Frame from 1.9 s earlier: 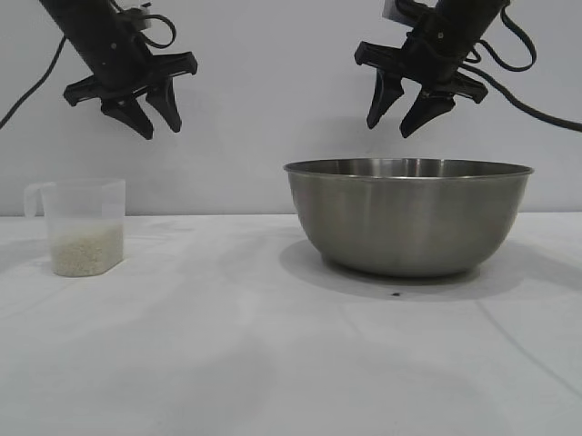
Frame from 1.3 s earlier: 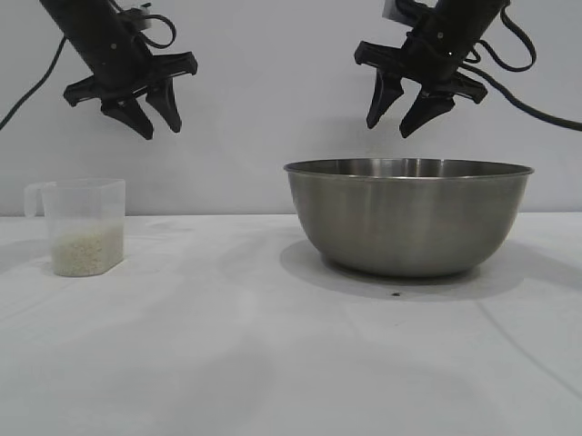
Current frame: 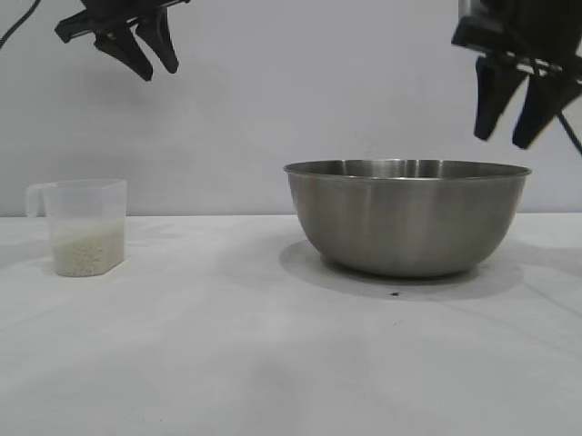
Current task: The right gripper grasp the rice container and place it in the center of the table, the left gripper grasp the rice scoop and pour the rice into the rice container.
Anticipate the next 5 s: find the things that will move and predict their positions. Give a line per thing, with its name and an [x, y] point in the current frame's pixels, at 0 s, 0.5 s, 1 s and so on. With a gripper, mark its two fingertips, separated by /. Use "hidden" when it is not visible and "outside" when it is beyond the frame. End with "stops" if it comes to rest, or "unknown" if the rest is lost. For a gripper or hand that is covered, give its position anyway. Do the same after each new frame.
stainless steel bowl: [408, 215] [388, 218] [352, 225] [292, 239] stops
left gripper: [148, 79]/[174, 71] [148, 80]/[173, 72] [148, 78]/[173, 70] [147, 72]/[172, 65] [147, 72]/[172, 64] [147, 73]/[172, 64] [146, 73]/[170, 65] [144, 73]/[169, 66] [143, 67]/[168, 60] [140, 69]/[165, 63] [69, 54]/[100, 51]
right gripper: [482, 137]/[520, 146] [480, 171]/[501, 175] [457, 195]/[470, 196] [402, 207]/[422, 208] [424, 134]/[461, 137] [440, 85]/[487, 89] outside outside outside outside outside

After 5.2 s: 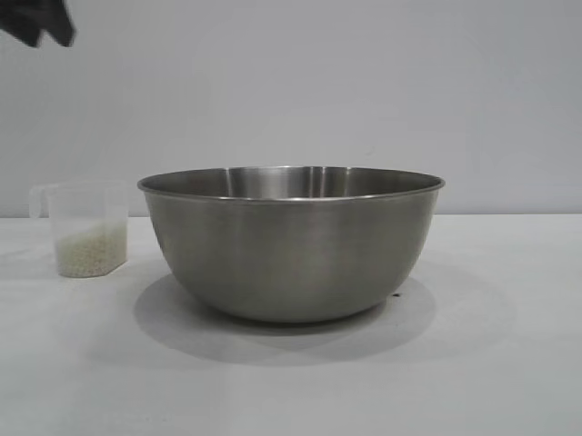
clear plastic measuring cup: [84, 226] [84, 226] [84, 226] [84, 226] [84, 226] [84, 226] [84, 226] [87, 226] [98, 226] [116, 199] [152, 107]
left gripper: [34, 45]/[68, 44] outside outside outside outside [20, 250]/[10, 240] [54, 246]/[41, 238] [75, 232]/[66, 226] [97, 209]/[89, 206] [119, 166]/[111, 162] [147, 62]/[139, 53]

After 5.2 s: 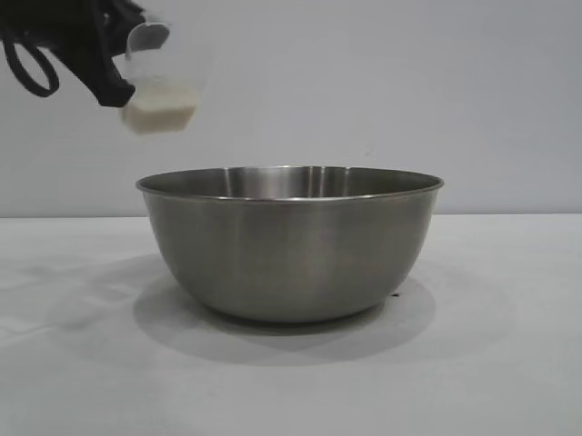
clear plastic measuring cup: [164, 78] [222, 76] [241, 91] [239, 104] [241, 95] [220, 81] [119, 76] [84, 204] [85, 233] stops
left gripper: [156, 29]/[147, 18] [251, 29]/[251, 16] [283, 50]/[287, 38] [282, 69]/[289, 57] [282, 57]/[288, 45] [251, 43]/[253, 33] [112, 47]/[106, 43] [76, 181]/[69, 177] [55, 220]/[49, 211] outside outside

